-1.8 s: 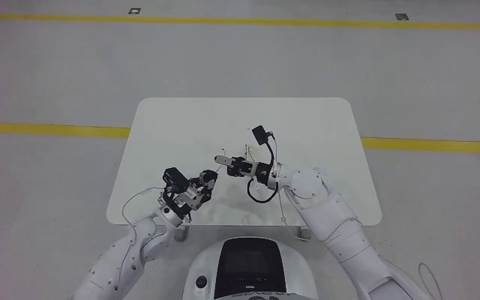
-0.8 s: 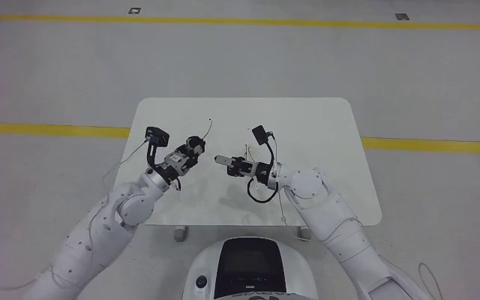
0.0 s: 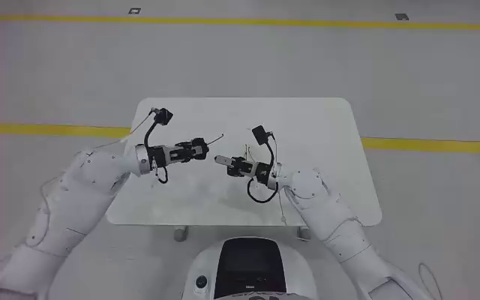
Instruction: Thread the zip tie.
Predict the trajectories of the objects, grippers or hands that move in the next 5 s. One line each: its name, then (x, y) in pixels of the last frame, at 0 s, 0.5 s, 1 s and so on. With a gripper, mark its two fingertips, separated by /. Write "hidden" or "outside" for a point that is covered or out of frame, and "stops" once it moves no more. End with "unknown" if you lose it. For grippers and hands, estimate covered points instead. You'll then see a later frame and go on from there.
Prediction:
black zip tie: (211, 142) (203, 143) (199, 147) (208, 147) (210, 148) (212, 147) (214, 151) (216, 152) stops
robot's left gripper: (208, 147)/(208, 147) (200, 148)/(200, 148) (191, 152)/(191, 152) (202, 152)/(202, 152) (203, 153)/(203, 152) (202, 152)/(202, 151) (205, 157)/(205, 157) stops
robot's right gripper: (216, 158)/(229, 166) (216, 158)/(229, 166) (216, 158)/(229, 166) (216, 158)/(229, 166) (217, 159)/(227, 168) (227, 154)/(227, 167) (239, 147)/(232, 165) (238, 148)/(229, 168) (233, 154)/(227, 164) (231, 159)/(228, 164) (230, 159)/(227, 163)

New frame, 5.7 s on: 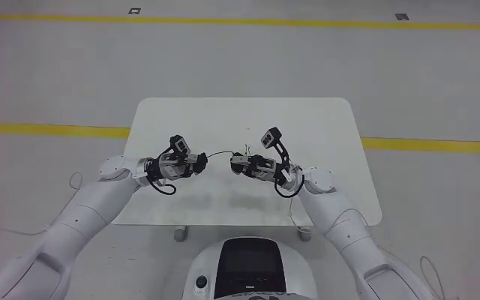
robot's left gripper: (208, 160)/(207, 160) (208, 161)/(208, 160) (209, 162)/(208, 161) (208, 161)/(208, 161) (208, 161)/(208, 161) (209, 162)/(208, 162) (208, 163)/(208, 162) (209, 163)/(209, 162) (209, 162)/(208, 162) (209, 163)/(209, 162) (209, 168)/(201, 151)
robot's right gripper: (231, 159)/(231, 159) (234, 154)/(228, 164) (232, 155)/(228, 161) (231, 156)/(229, 160) (231, 158)/(231, 158) (236, 151)/(229, 163) stops

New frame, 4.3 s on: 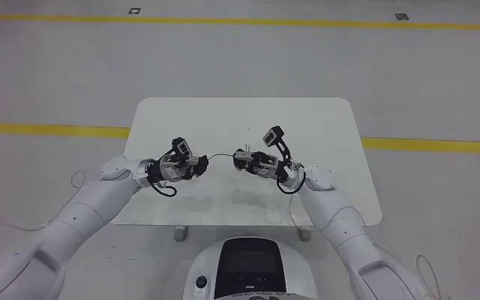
black zip tie: (221, 154) (223, 154) (224, 153) (224, 153) (218, 154) (215, 155) (215, 158) (213, 163) (212, 167) stops
robot's left gripper: (209, 162)/(209, 162) (207, 162)/(207, 161) (209, 177)/(192, 142) (215, 182)/(202, 149) (219, 179)/(208, 149) (221, 178)/(209, 149) (221, 175)/(213, 149) (221, 168)/(219, 159) (222, 170)/(220, 164) (222, 170)/(221, 167) (222, 170)/(222, 169)
robot's right gripper: (234, 154)/(234, 155) (234, 154)/(234, 155) (236, 152)/(236, 153) (235, 150)/(234, 150) (229, 150)/(229, 151) (225, 151)/(225, 151) (223, 156)/(223, 157) (224, 162)/(224, 162) (224, 165)/(224, 166) stops

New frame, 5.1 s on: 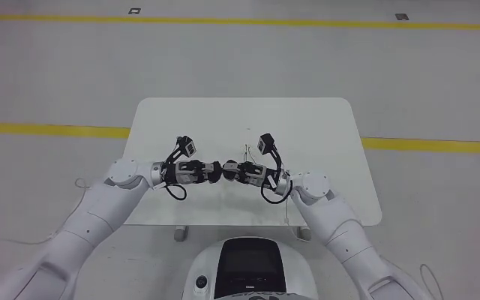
black zip tie: (211, 169) (210, 169) (210, 169) (210, 169) (209, 161) (204, 148) (199, 147) (199, 147) (199, 147) (198, 153) (196, 159)
robot's left gripper: (222, 170)/(222, 169) (222, 169)/(221, 168) (221, 169)/(221, 169) (221, 168)/(221, 168) (218, 155)/(218, 154) (214, 144)/(214, 144) (209, 143)/(208, 143) (209, 143)/(208, 143) (209, 143)/(208, 143) (209, 143)/(208, 143) (204, 158)/(204, 157)
robot's right gripper: (223, 166)/(223, 167) (222, 169)/(222, 169) (222, 169)/(222, 169) (232, 153)/(228, 172) stops

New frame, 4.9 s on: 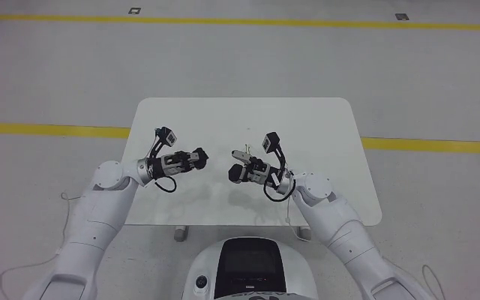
robot's right gripper: (235, 151)/(230, 173) (235, 151)/(230, 173) (235, 151)/(230, 173) (228, 146)/(242, 163) (225, 146)/(245, 160) (222, 145)/(249, 157) (224, 147)/(254, 157) (225, 151)/(255, 159) (226, 152)/(254, 158) (237, 155)/(247, 157) (239, 156)/(248, 157)

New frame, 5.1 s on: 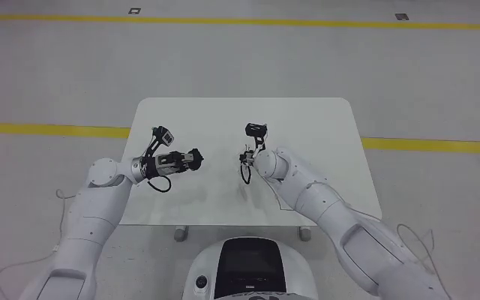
black zip tie: (192, 160) (192, 160) (192, 160) (192, 160) (192, 160) (192, 160) (192, 160) (192, 160) (201, 157) stops
black zip tie: (245, 157) (245, 157) (245, 156) (242, 151) (240, 146) (238, 142) (235, 139) (233, 137) (226, 140) (224, 141) (222, 144)
robot's left gripper: (202, 156)/(202, 156) (202, 156)/(202, 156) (202, 156)/(202, 156) (202, 156)/(202, 156) (202, 156)/(202, 156) (202, 156)/(202, 156) (202, 156)/(202, 156) (202, 156)/(202, 156) (211, 154)/(210, 153) stops
robot's right gripper: (239, 157)/(248, 158) (239, 157)/(248, 158) (243, 158)/(243, 158) (239, 151)/(240, 151) (238, 147)/(238, 147) (238, 147)/(238, 147) (233, 140)/(233, 140) (229, 137)/(230, 137) (222, 140)/(222, 140) stops

